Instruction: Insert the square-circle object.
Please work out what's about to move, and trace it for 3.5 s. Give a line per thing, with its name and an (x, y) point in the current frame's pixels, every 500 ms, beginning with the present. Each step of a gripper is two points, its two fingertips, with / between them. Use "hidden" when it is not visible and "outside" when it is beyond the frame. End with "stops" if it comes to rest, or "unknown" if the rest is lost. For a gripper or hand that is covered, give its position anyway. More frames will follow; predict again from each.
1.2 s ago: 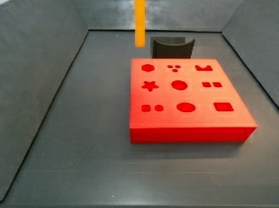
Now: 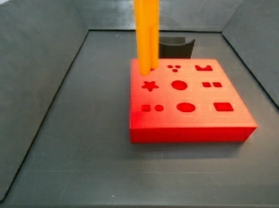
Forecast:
orange two-pronged square-circle peg: (147, 21) (143, 38) (148, 51) (157, 60) (159, 68) (155, 72) (154, 75) (156, 85)
white robot gripper with metal fingers: outside (148, 14)/(141, 10) (150, 31)/(147, 26) (157, 43)/(157, 36) (160, 53)/(160, 47) (155, 59)/(156, 52) (154, 61)/(154, 55) (156, 75)/(157, 68)

